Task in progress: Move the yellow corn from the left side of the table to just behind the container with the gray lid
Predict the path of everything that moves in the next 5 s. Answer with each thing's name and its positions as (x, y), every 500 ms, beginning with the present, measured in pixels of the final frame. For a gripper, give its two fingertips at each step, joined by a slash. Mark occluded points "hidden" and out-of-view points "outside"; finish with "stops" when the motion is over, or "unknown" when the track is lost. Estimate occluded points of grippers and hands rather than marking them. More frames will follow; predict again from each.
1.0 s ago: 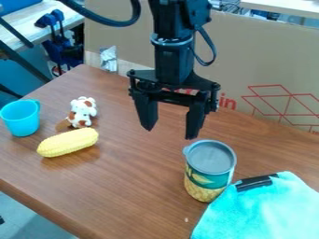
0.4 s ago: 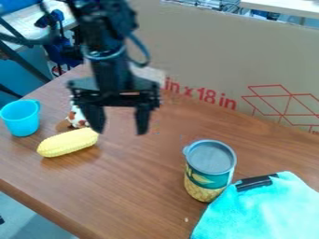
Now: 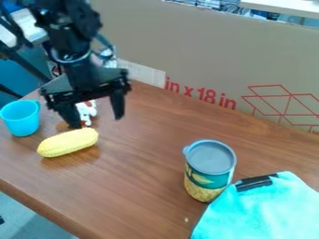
yellow corn cob: (68, 142) (68, 142) (68, 142) (68, 142) (70, 140) (73, 137) (91, 122) (164, 116) (199, 130) (198, 132) (196, 131)
black robot gripper: (77, 128)/(119, 119) (68, 138)/(95, 115) (58, 148)/(71, 123) (53, 154)/(59, 130) (59, 157)/(61, 135) (64, 155)/(65, 136) (79, 138)/(90, 122) (149, 124)/(167, 116) (185, 135)/(209, 133) (184, 138)/(208, 135) (180, 138)/(209, 135)

